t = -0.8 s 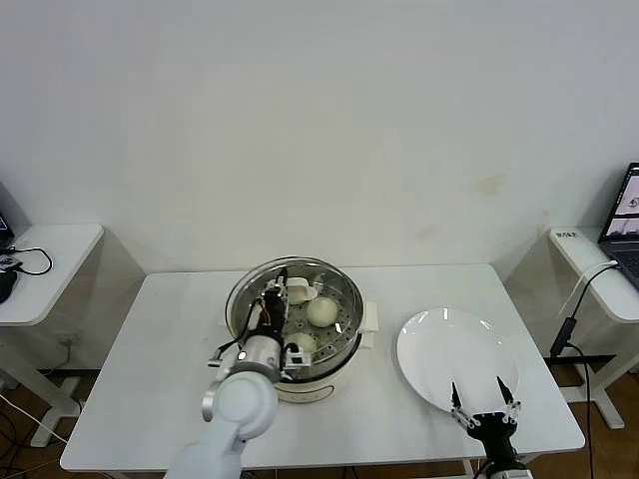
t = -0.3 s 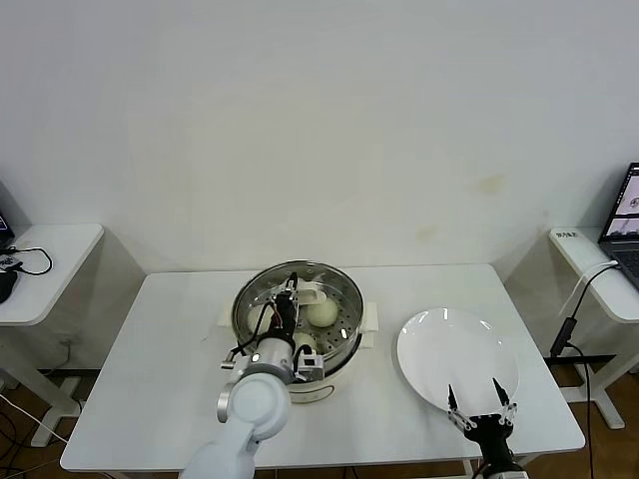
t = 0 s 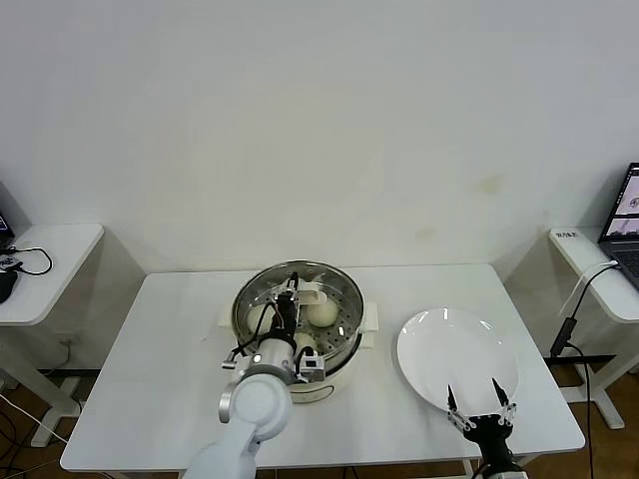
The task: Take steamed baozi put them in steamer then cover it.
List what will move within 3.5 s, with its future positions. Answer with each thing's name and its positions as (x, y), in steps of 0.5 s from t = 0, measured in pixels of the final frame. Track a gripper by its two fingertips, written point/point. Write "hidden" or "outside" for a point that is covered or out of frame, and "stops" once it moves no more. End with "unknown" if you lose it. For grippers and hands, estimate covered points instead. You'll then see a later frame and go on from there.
robot's left gripper: (297, 274)/(297, 277) (296, 275)/(296, 278) (296, 274)/(297, 279) (289, 269)/(292, 291) (272, 276)/(287, 306) (185, 335)/(233, 354) (142, 398)/(192, 396) (132, 427)/(180, 420)
robot's right gripper: (497, 383)/(454, 387) (495, 383)/(453, 388) (494, 383)/(452, 388) (492, 384)/(450, 389) (493, 387)/(451, 393) (490, 386)/(448, 393) (481, 396)/(440, 406) (470, 402)/(430, 414)

